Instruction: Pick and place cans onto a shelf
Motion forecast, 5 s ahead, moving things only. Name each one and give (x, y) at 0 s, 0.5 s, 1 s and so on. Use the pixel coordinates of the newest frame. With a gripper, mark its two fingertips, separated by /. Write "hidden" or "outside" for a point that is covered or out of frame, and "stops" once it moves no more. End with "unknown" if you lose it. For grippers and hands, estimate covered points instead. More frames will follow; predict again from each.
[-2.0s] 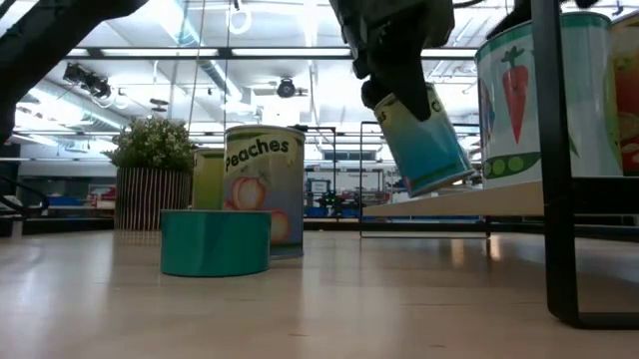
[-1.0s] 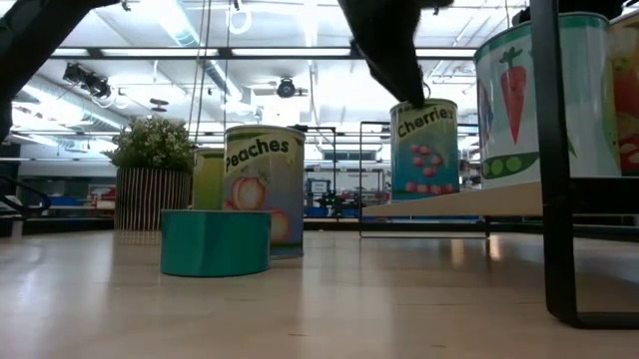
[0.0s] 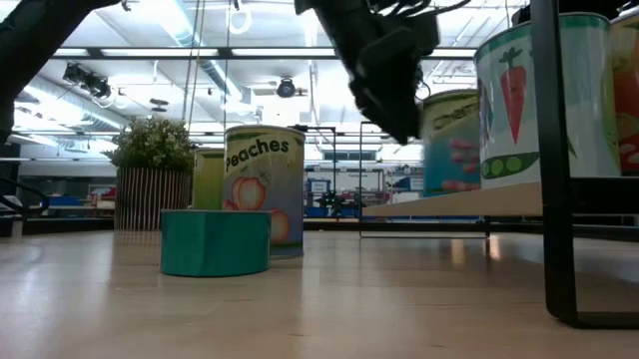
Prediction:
peaches can: (264, 191) (264, 191) (264, 191) (264, 191) (264, 191) (264, 191) (264, 191) (276, 192) (308, 173) (357, 107) (427, 79)
white mixed vegetables can: (548, 102) (548, 102) (548, 102) (548, 102) (548, 102) (548, 102) (548, 102) (548, 102) (548, 102) (548, 102) (572, 95)
robot's left gripper: (410, 142)/(425, 135) (452, 128)/(473, 113) (491, 114)/(520, 91) (389, 81)/(381, 32) (286, 110)/(250, 81) (261, 125)/(220, 111) (265, 158)/(220, 160) (279, 187)/(249, 184) (300, 177)/(282, 172) (338, 113)/(331, 93) (421, 81)/(427, 39)
robot's right gripper: (516, 51)/(491, 64) (518, 38)/(494, 56) (520, 39)/(494, 56) (520, 37)/(495, 55) (516, 32)/(491, 49) (514, 28)/(490, 47) (514, 24)/(489, 45) stops

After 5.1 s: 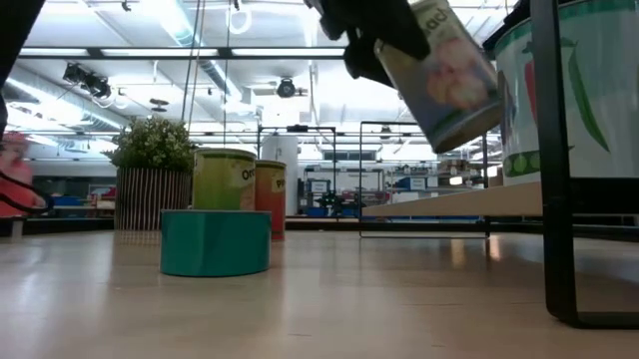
peaches can: (442, 76) (431, 94) (420, 112) (427, 125) (439, 129) (442, 129) (445, 129) (447, 128) (448, 128) (457, 127) (501, 122)
robot's left gripper: (420, 92)/(425, 55) (439, 90)/(449, 57) (401, 121)/(401, 93) (411, 140)/(411, 121) (426, 135)/(433, 120) (429, 133)/(432, 121) (430, 132)/(433, 119) (436, 128)/(437, 111) (429, 132)/(416, 127) (413, 134)/(409, 144) (437, 116)/(450, 116)

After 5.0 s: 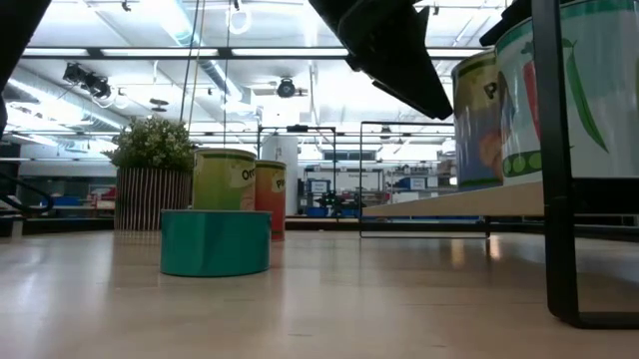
green oranges can: (225, 197) (225, 197) (225, 197) (225, 197) (226, 197) (233, 197) (253, 172) (274, 146) (352, 143) (416, 141) (421, 144)
robot's left gripper: (437, 116)/(450, 116) (362, 118)/(366, 128) (265, 93)/(260, 90) (181, 137)/(180, 137) (205, 187)/(226, 186) (233, 186)/(258, 181) (238, 187)/(264, 184) (275, 148)/(299, 124) (394, 110)/(423, 88) (415, 137)/(442, 117) (429, 134)/(453, 114)
robot's right gripper: (507, 17)/(485, 41) (509, 21)/(487, 45) (508, 20)/(486, 43) (507, 17)/(485, 41) (505, 12)/(482, 36) (504, 9)/(481, 34) (503, 6)/(480, 32) stops

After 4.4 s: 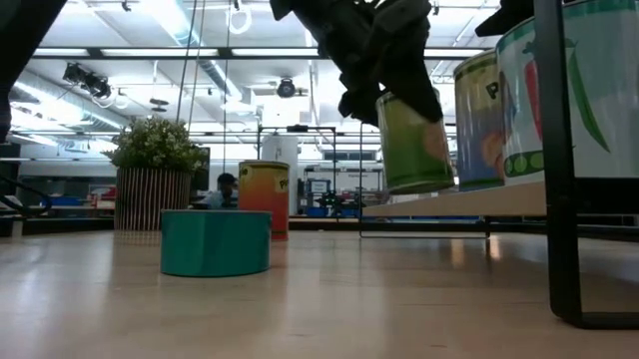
green oranges can: (415, 141) (420, 144) (425, 147) (429, 150) (451, 147) hidden hidden hidden hidden hidden hidden
robot's left gripper: (412, 139)/(439, 119) (428, 134)/(451, 115) (425, 124)/(448, 102) (399, 106)/(410, 85) (373, 146)/(392, 142) (430, 160)/(460, 155) (449, 142)/(483, 133) (409, 112)/(433, 103) (294, 116)/(298, 118) (224, 143)/(228, 149) (242, 194)/(254, 196)

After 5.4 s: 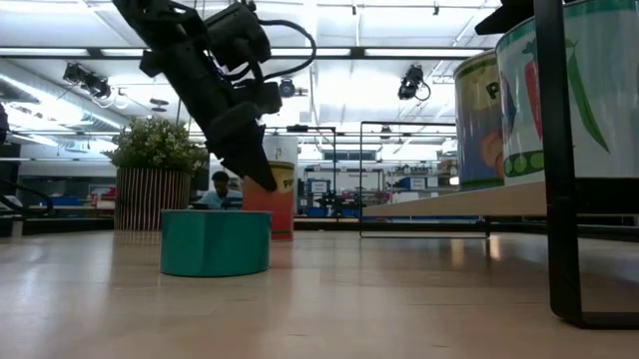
peaches can: (503, 122) (503, 122) (503, 122) (512, 120) (520, 118) stops
red-orange pineapple can: (269, 200) (295, 168) (347, 133) (411, 130) (437, 143) (436, 145) (440, 145) (453, 143) (461, 142) stops
white mixed vegetables can: (578, 94) (578, 94) (578, 94) (585, 91) (592, 89) stops
robot's left gripper: (267, 191)/(276, 190) (285, 183)/(293, 176) (342, 122)/(354, 101) (438, 125)/(453, 99) (437, 144)/(455, 125) (418, 143)/(423, 132) (390, 156)/(397, 162) (412, 139)/(422, 141) (392, 153)/(400, 156) (376, 147)/(381, 149) (390, 134)/(400, 127)
robot's right gripper: outside/(481, 30) (506, 1)/(481, 31) (504, 3)/(481, 31) (504, 4)/(480, 31) (505, 5)/(481, 32) (504, 3)/(480, 31) (504, 3)/(480, 31) (504, 3)/(481, 33) (573, 40)/(542, 77) outside/(601, 139) (621, 138)/(572, 148)

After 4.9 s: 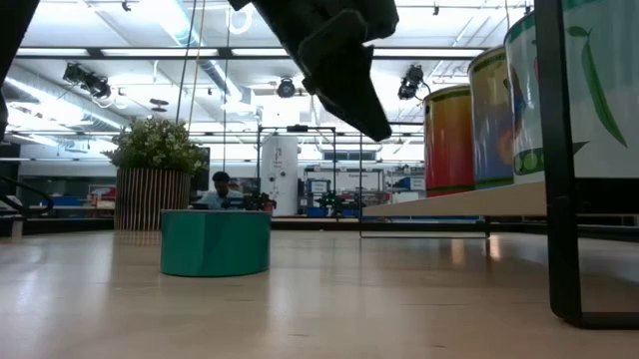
peaches can: (520, 118) (505, 116) stops
red-orange pineapple can: (461, 142) (461, 142) (461, 142) (461, 142) (460, 142) (454, 142) stops
robot's left gripper: (381, 140)/(389, 137) (397, 127)/(408, 117) (388, 122)/(396, 109) (380, 105)/(389, 94) (373, 104)/(380, 94) (369, 105)/(375, 96) (375, 111)/(385, 102) (401, 119)/(416, 112) (383, 79)/(396, 69) (287, 53)/outside (185, 44)/outside
robot's right gripper: (628, 141)/(578, 150) (610, 131)/(563, 144) (623, 143)/(572, 142) (552, 141)/(545, 143) (498, 131)/(521, 146) (491, 159)/(508, 173) (504, 153)/(518, 169) (512, 127)/(522, 145) (516, 93)/(517, 113) (489, 54)/(487, 66) (469, 23)/(468, 35)

